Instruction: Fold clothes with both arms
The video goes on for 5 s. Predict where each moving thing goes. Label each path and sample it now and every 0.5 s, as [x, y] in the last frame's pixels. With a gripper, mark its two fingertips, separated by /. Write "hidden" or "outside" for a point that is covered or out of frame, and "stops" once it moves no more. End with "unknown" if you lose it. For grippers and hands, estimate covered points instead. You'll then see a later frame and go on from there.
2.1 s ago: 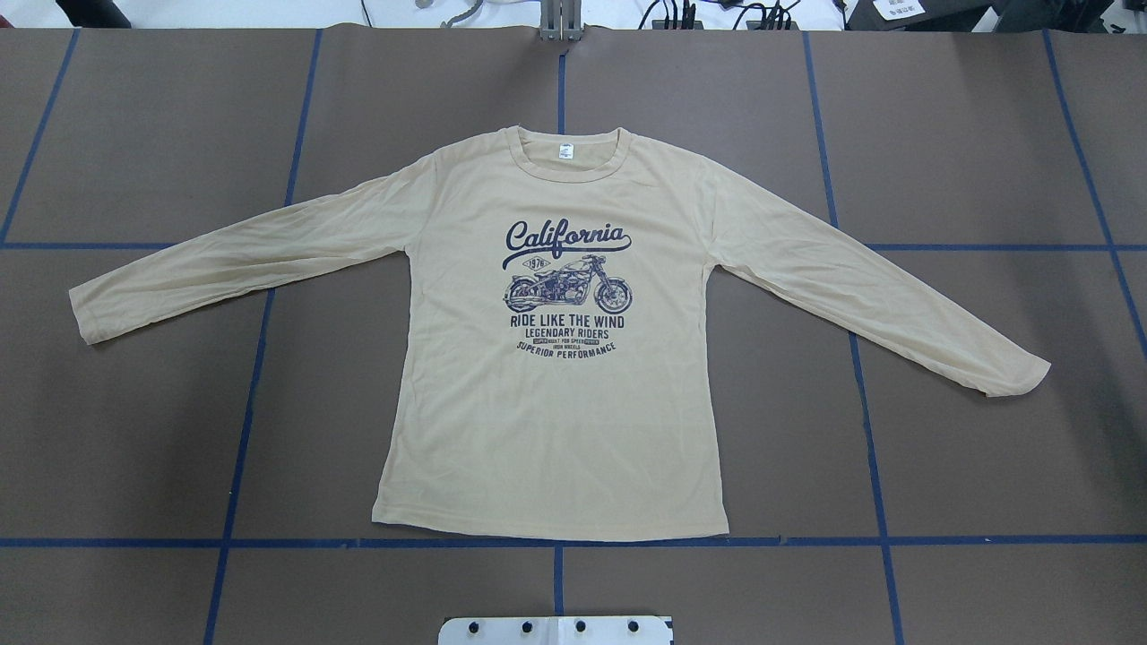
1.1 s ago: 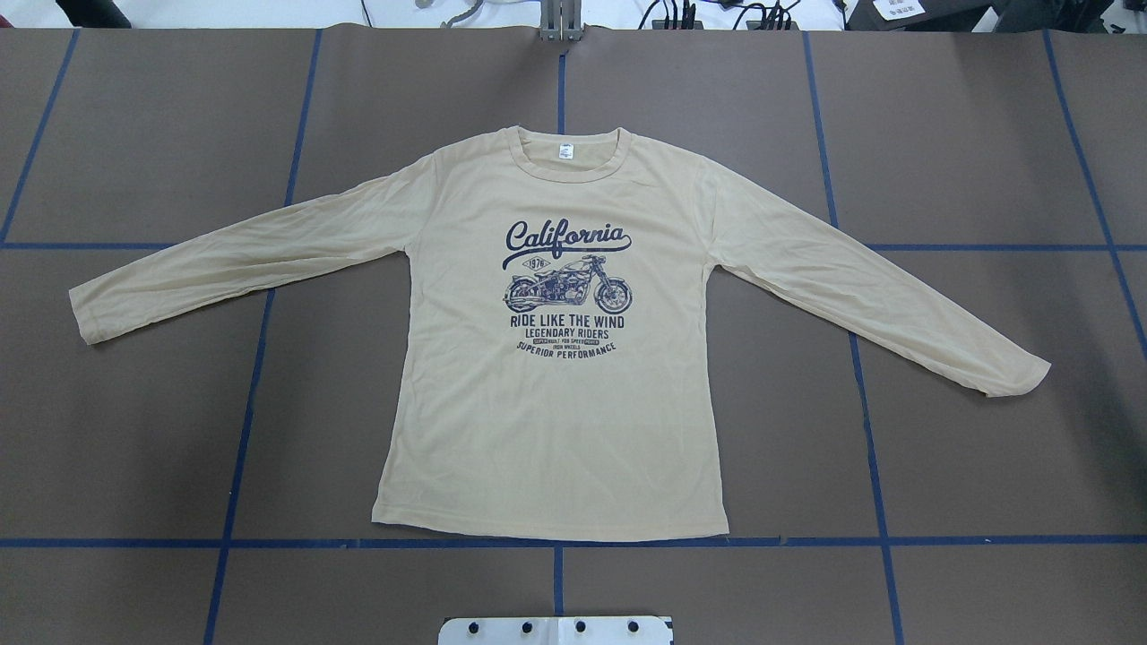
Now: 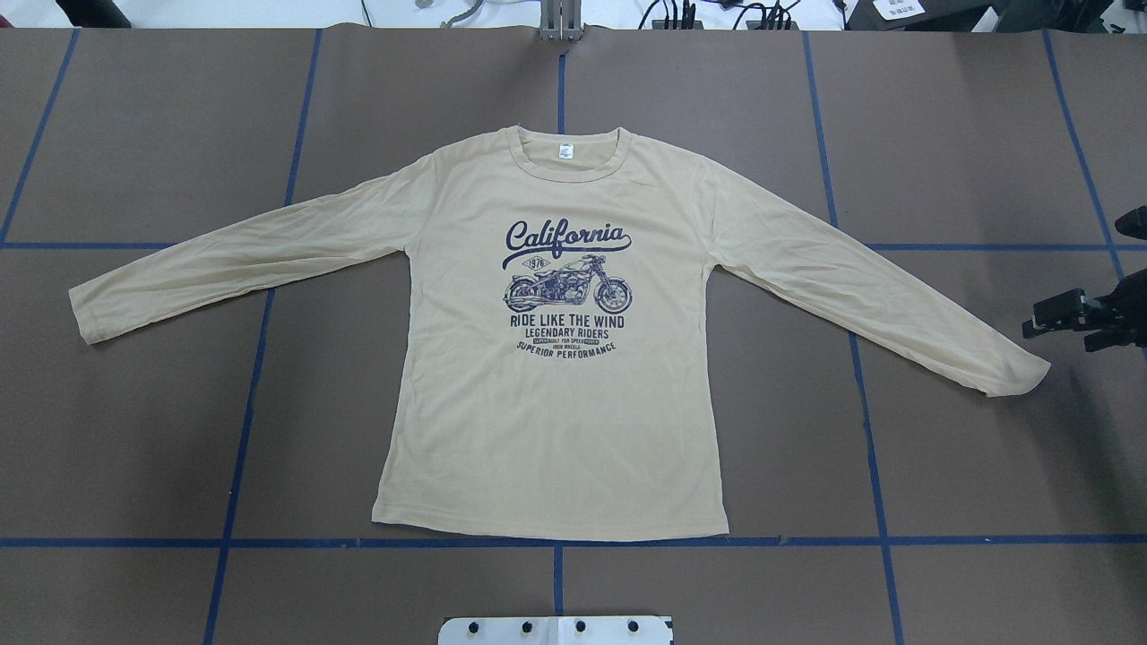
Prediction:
cream long-sleeve shirt: [557, 330] [557, 330] [557, 330] [557, 330] [557, 330] [554, 330] [550, 330] [541, 326] [529, 326] stops
robot's right gripper: [1026, 334]/[1085, 346] [1016, 348]/[1068, 361] [1022, 354]/[1071, 367] [1029, 360]/[1059, 368] [1039, 363]/[1040, 363] [994, 326]/[995, 326] [865, 201]/[865, 201] [720, 87]/[720, 87] [549, 59]/[549, 60] [458, 108]/[459, 108] [429, 131]/[429, 131]

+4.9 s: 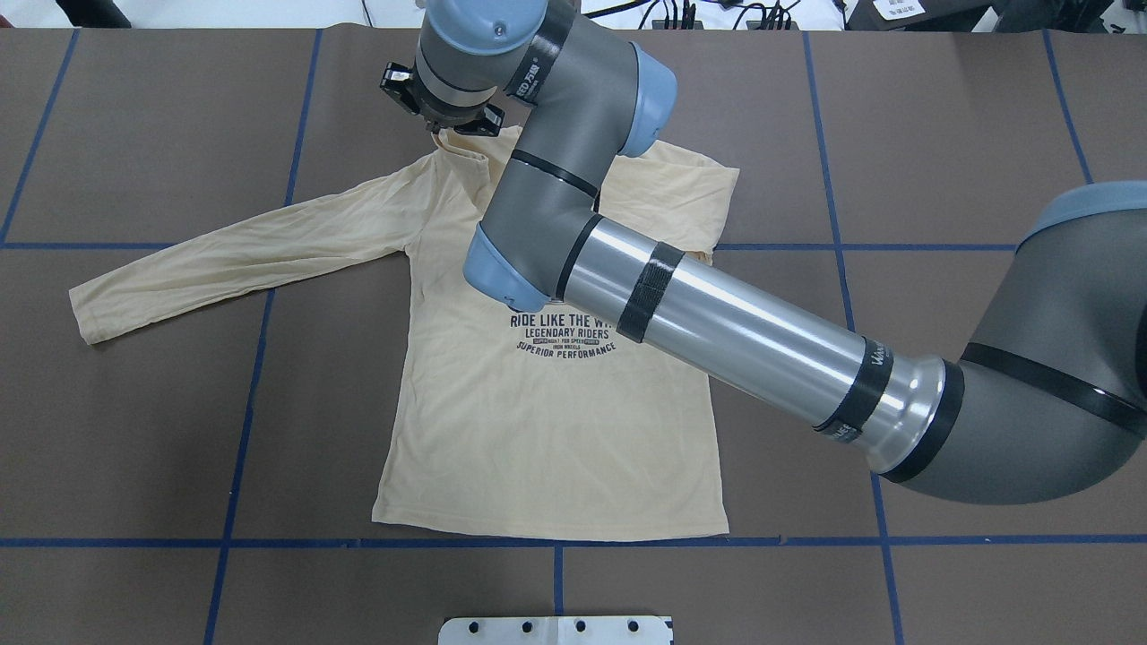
robot's left gripper: outside outside outside outside outside/[33, 236] [35, 268]/[80, 281] [60, 274]/[89, 282] [63, 275]/[91, 283] [63, 279]/[90, 287] [64, 284]/[89, 291] [68, 288]/[88, 293]
robot's right gripper: [434, 126]/[434, 126] [420, 136]/[424, 138] [366, 107]/[417, 138] [431, 95]/[493, 138] [503, 110]/[565, 150] [561, 120]/[623, 155] [567, 123]/[629, 157] stops

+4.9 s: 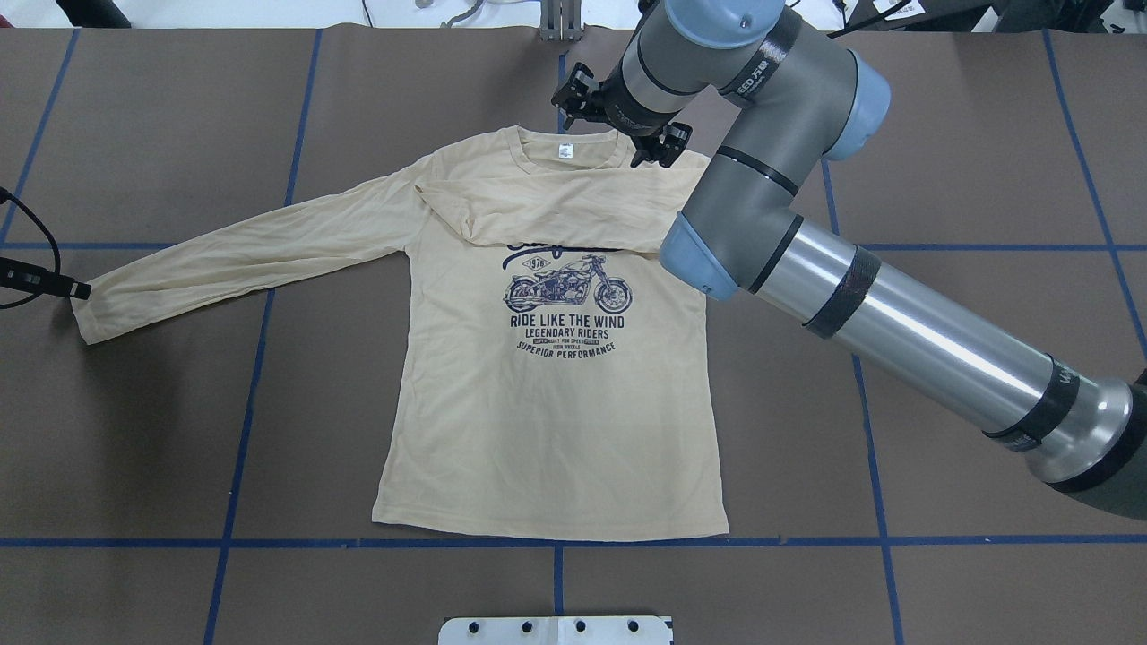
cream long-sleeve shirt: [525, 331] [525, 331] [526, 331] [533, 330] [541, 331] [549, 334] [557, 336] stops
robot's left gripper: [66, 287]/[89, 293] [80, 292]/[82, 293] [103, 290]/[103, 291] [203, 200]/[203, 200] [386, 125]/[386, 124] [564, 122]/[564, 122] [650, 134]/[651, 134] [664, 152]/[664, 152] [690, 181]/[691, 181] [700, 217]/[735, 204] [635, 207]/[676, 191]
robot's right gripper: [570, 126]/[631, 160] [571, 126]/[632, 161] [584, 123]/[645, 158] [715, 109]/[775, 143] [818, 118]/[878, 146] [834, 122]/[894, 149] [835, 123]/[895, 151] [834, 124]/[894, 151] [847, 111]/[908, 138] [852, 109]/[912, 137] [796, 141]/[854, 173]

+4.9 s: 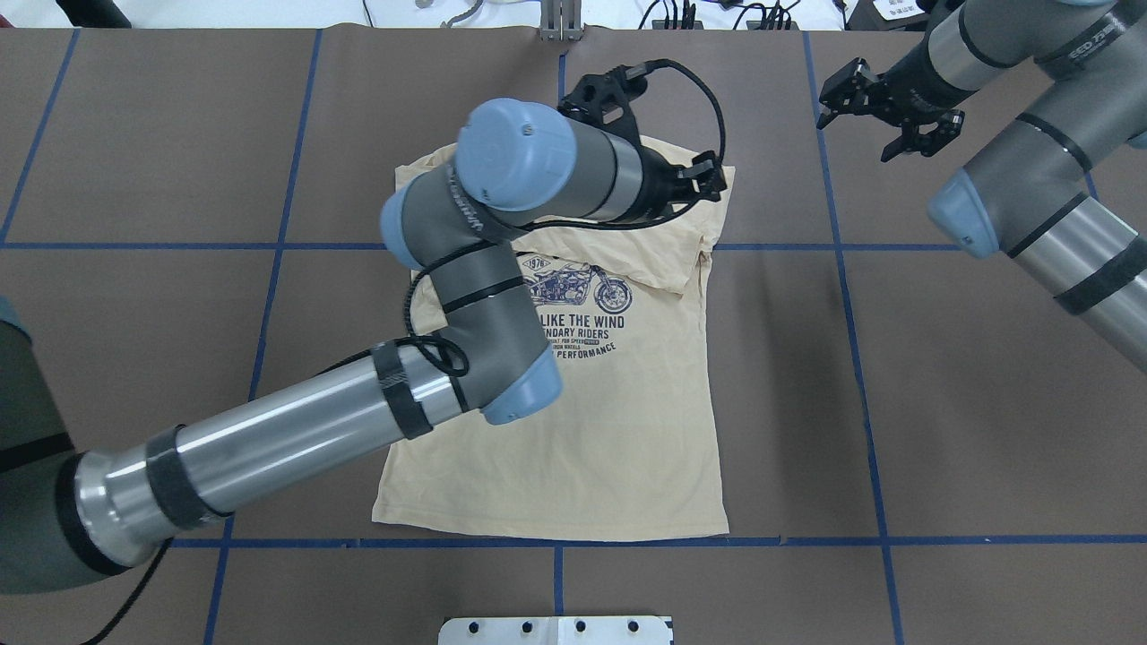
robot's left gripper: [672, 209]/[714, 193] [525, 204]/[563, 191] [400, 196]/[437, 190] [385, 196]/[425, 190] [385, 196]/[427, 190] [385, 198]/[428, 190] [386, 198]/[428, 190] [385, 198]/[428, 190] [384, 199]/[427, 191] [382, 211]/[424, 202] [359, 340]/[414, 321]
robot's right gripper: [821, 126]/[880, 155] [737, 215]/[793, 252] [697, 376]/[749, 413] [685, 463]/[736, 502] [687, 486]/[736, 523] [696, 495]/[737, 527] [698, 502]/[738, 534] [698, 507]/[738, 538] [709, 518]/[722, 528] [716, 527]/[717, 527] [735, 530]/[735, 531]

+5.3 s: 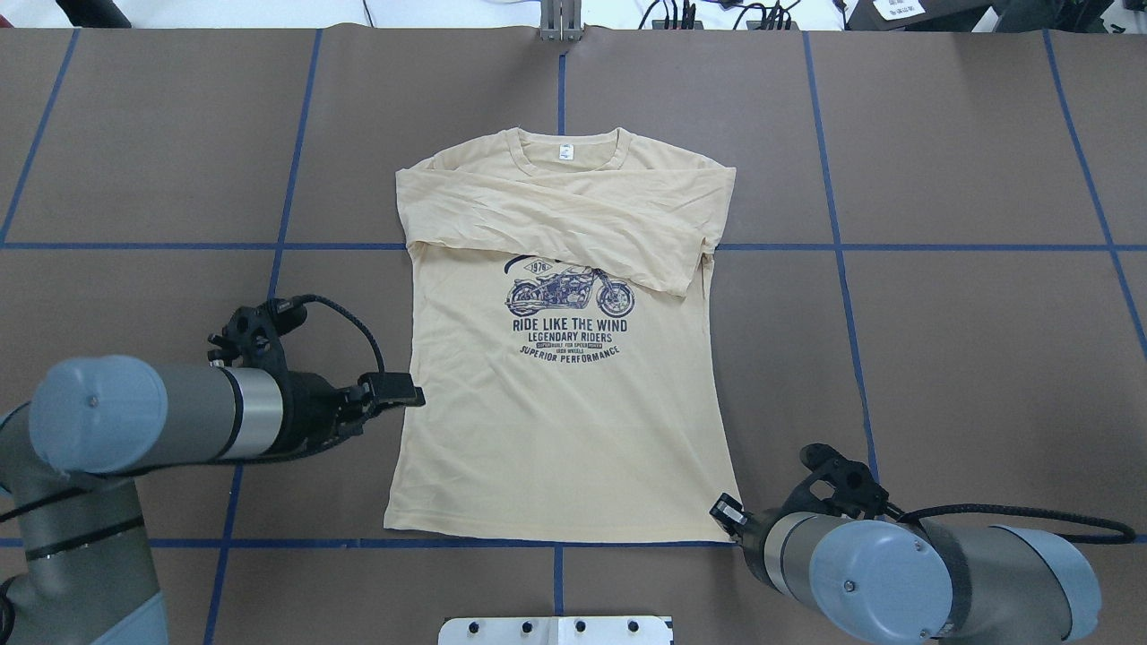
cream long-sleeve shirt: [563, 340] [563, 343] [565, 344] [565, 344] [565, 344] [565, 344] [565, 346] [562, 356] [557, 401] [557, 404] [555, 356]
robot's left gripper: [364, 420]/[421, 395] [379, 508]/[435, 479] [373, 534]/[420, 512] [376, 528]/[413, 512] [377, 527]/[411, 512] [382, 526]/[408, 514] [394, 517]/[395, 516] [375, 530]/[376, 530] [385, 606]/[386, 605] [392, 591]/[393, 590] [366, 476]/[367, 476]
robot's right gripper: [737, 533]/[738, 534] [734, 538]/[735, 539] [734, 541]/[734, 542] [734, 542]/[735, 543] [735, 542]/[736, 543] [736, 542]/[737, 543] [736, 542]/[737, 543] [735, 542]/[736, 543] [754, 576]/[755, 576] [755, 552]/[756, 553] [737, 419]/[738, 420]

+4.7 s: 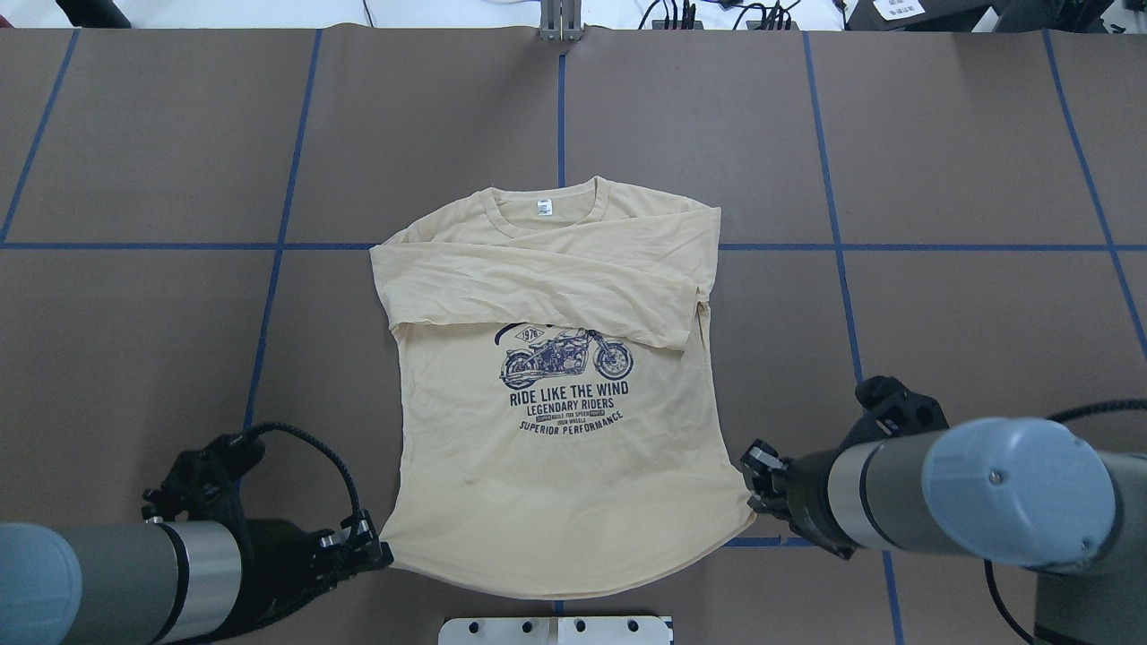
cream long-sleeve shirt: [557, 394] [553, 327] [549, 298] [546, 276] [543, 259] stops
robot's left gripper: [387, 554]/[389, 553] [348, 404]/[349, 404] [342, 274]/[343, 274] [359, 199]/[360, 199] [363, 178]/[364, 178] [369, 171]/[370, 171] [369, 169]/[377, 166] [367, 161]/[385, 153] [359, 158]/[377, 150] stops
robot's right gripper: [753, 504]/[754, 505] [739, 346]/[740, 346] [743, 235]/[744, 236] [715, 171]/[716, 172] [699, 156]/[700, 156] [693, 155]/[694, 155] [677, 138]/[683, 143] [660, 117]/[697, 147] [671, 174]/[706, 214] [680, 239]/[715, 280] [672, 264]/[706, 302]

